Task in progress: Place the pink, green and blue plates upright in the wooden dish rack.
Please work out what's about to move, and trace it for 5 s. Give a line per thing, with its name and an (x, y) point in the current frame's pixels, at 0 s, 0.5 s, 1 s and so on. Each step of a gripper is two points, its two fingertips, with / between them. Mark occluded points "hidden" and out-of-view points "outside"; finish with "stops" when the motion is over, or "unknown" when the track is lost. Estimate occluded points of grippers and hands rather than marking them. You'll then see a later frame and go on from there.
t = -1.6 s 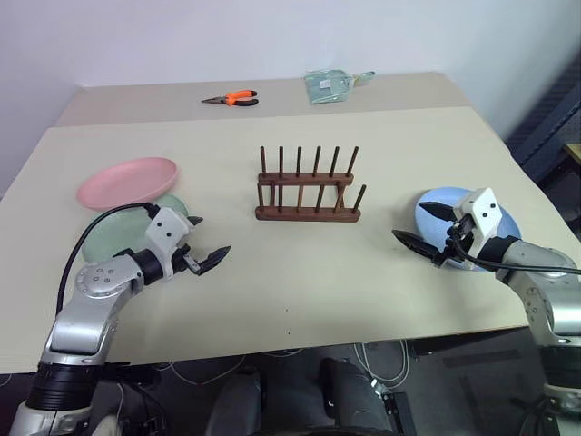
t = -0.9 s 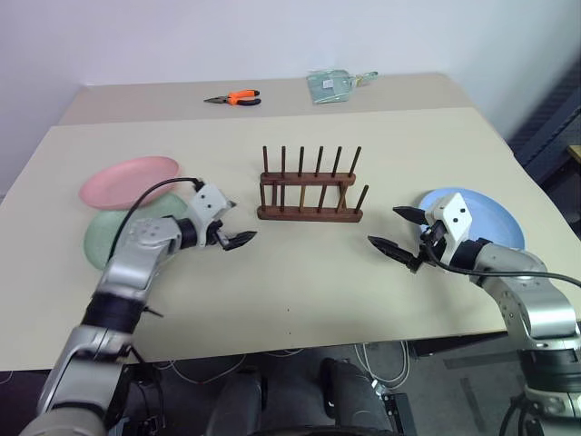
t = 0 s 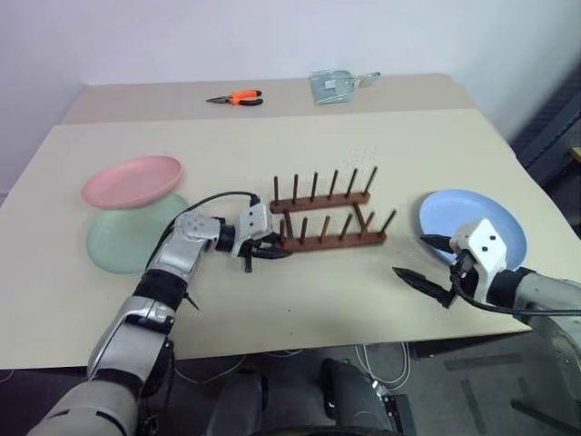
wooden dish rack: (331, 214) (332, 222) (330, 223) (320, 199) (317, 192) stops
pink plate: (129, 183) (129, 183) (129, 183) (129, 183) (129, 183) (129, 183) (129, 181) (207, 147) (285, 113) (333, 92) (362, 89)
left gripper: (292, 253)/(283, 238) (286, 274)/(282, 263) (286, 282)/(285, 274) (302, 242)/(297, 236) (257, 210)/(245, 208) (135, 142)/(99, 153) (118, 189)/(114, 194) (174, 151)/(170, 152) (230, 112)/(226, 110) (254, 92)/(250, 90) (232, 89)/(221, 86)
right gripper: (392, 268)/(419, 237) (383, 272)/(396, 256) (372, 266)/(375, 263) (358, 230)/(361, 226) (349, 228)/(355, 218) (327, 239)/(343, 203) (328, 243)/(343, 209) (318, 215)/(331, 173) (308, 187)/(318, 136) (315, 173)/(317, 139) (347, 133)/(347, 128)

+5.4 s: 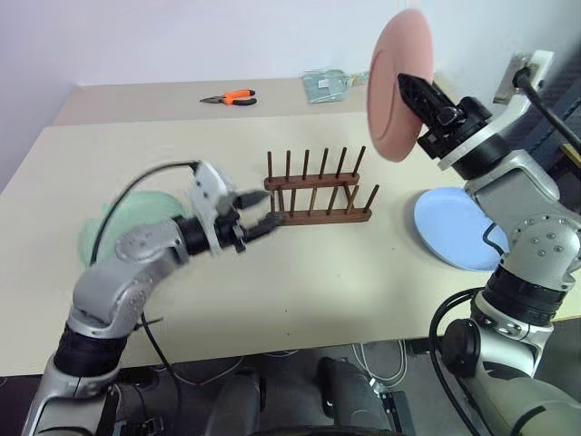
pink plate: (400, 85) (378, 124) (370, 161) stops
green plate: (136, 233) (136, 233) (136, 233) (136, 233) (143, 227) (200, 168) (280, 107) (286, 87) (310, 92) (320, 130) (325, 162)
left gripper: (283, 217)/(269, 193) (300, 242)/(284, 216) (290, 227)/(266, 194) (80, 216)/(53, 223) (114, 243)/(110, 248) (151, 166)/(147, 163) (224, 88)/(221, 84) (94, 0)/(41, 11) (250, 231)/(221, 209) (277, 252)/(252, 224) (290, 251)/(263, 221)
right gripper: (399, 74)/(404, 74) (379, 102)/(384, 101) (398, 90)/(435, 79) (296, 186)/(318, 126) (288, 193)/(306, 136) (283, 189)/(296, 141) (264, 182)/(265, 152) (271, 147)/(273, 141) (304, 82)/(310, 81) (314, 106)/(319, 105) (315, 93)/(342, 76)

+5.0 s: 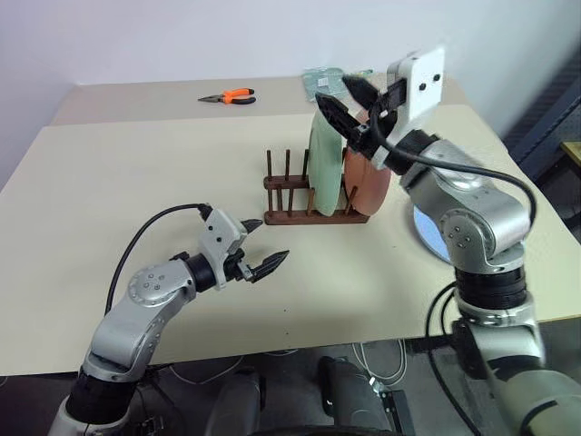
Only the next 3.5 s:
blue plate: (468, 230) (468, 230) (481, 187) (492, 34) (313, 105) (281, 119) (277, 126) (272, 162)
left gripper: (290, 251)/(263, 221) (295, 250)/(273, 221) (299, 253)/(278, 223) (287, 252)/(264, 224) (245, 247)/(220, 221) (238, 245)/(212, 220) stops
right gripper: (315, 93)/(342, 76) (429, 178)/(464, 147) (436, 211)/(443, 202) (452, 62)/(461, 58) (299, 77)/(305, 76) (273, 78)/(278, 77) (271, 69)/(279, 68) (267, 84)/(279, 81)

